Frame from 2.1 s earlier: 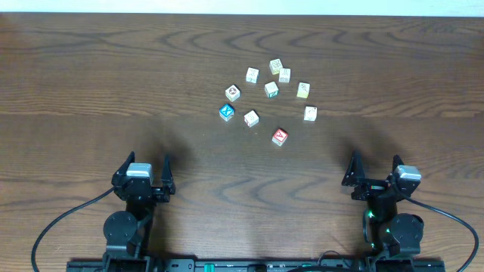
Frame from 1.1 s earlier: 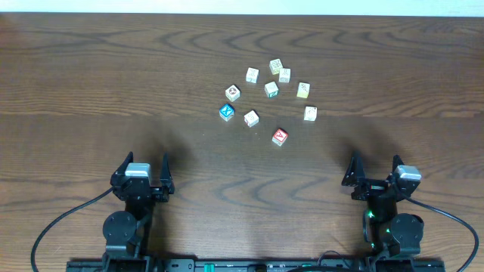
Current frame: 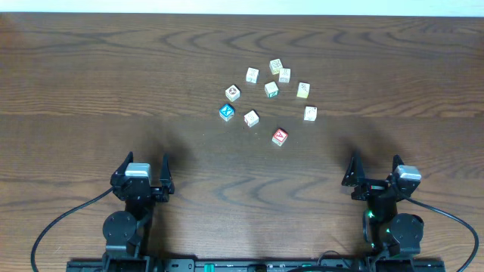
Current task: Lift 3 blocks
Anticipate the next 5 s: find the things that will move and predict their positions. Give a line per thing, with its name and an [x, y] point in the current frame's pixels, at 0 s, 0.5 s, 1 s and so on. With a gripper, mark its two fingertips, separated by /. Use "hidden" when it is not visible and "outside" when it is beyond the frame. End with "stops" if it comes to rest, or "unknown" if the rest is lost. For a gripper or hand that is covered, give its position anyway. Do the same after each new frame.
robot's right gripper: [355, 152]/[393, 157] [355, 152]/[394, 157] [346, 155]/[386, 154] [348, 153]/[392, 148] [350, 128]/[394, 124] [337, 112]/[376, 110] [324, 132]/[359, 133] [320, 112]/[353, 115] [296, 101]/[327, 101] [301, 106]/[325, 110] [304, 110]/[318, 113]

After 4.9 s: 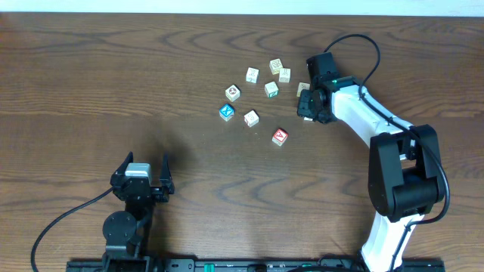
white picture block: [310, 113] hidden [315, 144] hidden hidden [282, 159] hidden hidden [278, 160] stops
robot's right gripper: [304, 109]/[319, 112] [308, 114]/[314, 115] [315, 135]/[322, 136] [287, 148]/[294, 147] [282, 151]/[289, 151] [282, 159]/[289, 159] [269, 167]/[283, 167] [266, 169]/[285, 167] [271, 152]/[295, 149] [269, 142]/[291, 136] [271, 136]/[278, 134]

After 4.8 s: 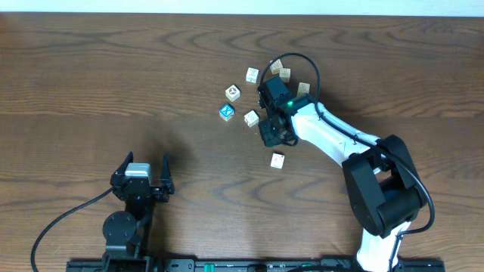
white picture block: [278, 160] [278, 160] [278, 160] [278, 160] [278, 160] hidden hidden hidden hidden [273, 149] [273, 149]
red letter block: hidden hidden [309, 149] [304, 163] [293, 171] hidden hidden hidden hidden hidden hidden
robot's right gripper: [269, 137]/[280, 134] [282, 136]/[290, 135] [311, 138]/[319, 138] [301, 163]/[309, 163] [289, 171]/[297, 171] [276, 167]/[284, 166] [277, 168]/[285, 167] [277, 167]/[284, 167] [272, 160]/[280, 159] [270, 165]/[287, 162] [277, 164]/[285, 163]

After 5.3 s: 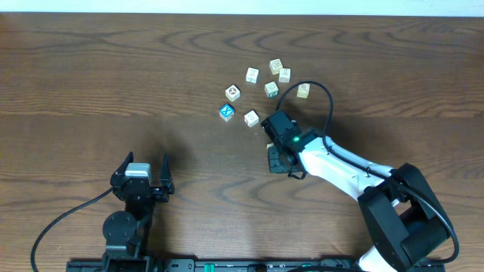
robot's right gripper: [281, 163]/[289, 163] [281, 158]/[289, 158] [285, 167]/[293, 168] [275, 169]/[283, 169] [282, 159]/[290, 159] [288, 157]/[296, 158] [281, 166]/[289, 166] [275, 158]/[283, 158] [273, 152]/[296, 154] [276, 161]/[294, 162] [255, 174]/[277, 172]

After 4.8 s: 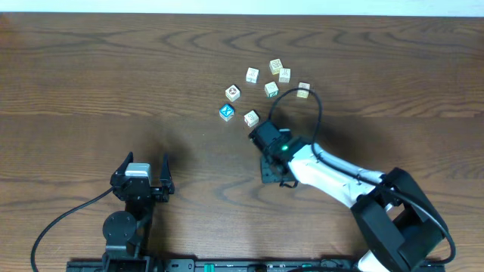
robot's right gripper: [267, 174]/[286, 173] [247, 173]/[272, 166] [240, 142]/[271, 128] [254, 134]/[279, 121] [256, 136]/[273, 127] [258, 140]/[273, 131] [263, 143]/[272, 137] [267, 146]/[274, 140] [269, 151]/[277, 140] [263, 155]/[280, 133] [257, 141]/[276, 123]

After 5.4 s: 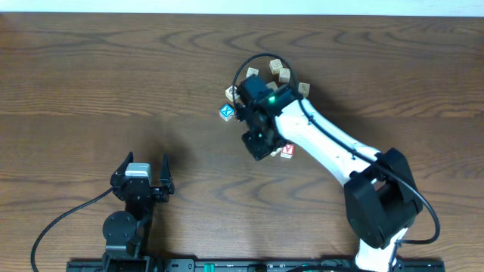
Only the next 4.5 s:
robot's right gripper: [260, 151]/[260, 151] [258, 156]/[259, 156] [263, 156]/[264, 154] [271, 151]/[272, 150] [274, 152]/[274, 152] [277, 150]/[277, 150] [277, 149]/[277, 149] [269, 157]/[269, 157] [261, 134]/[266, 133] [273, 92]/[303, 93]

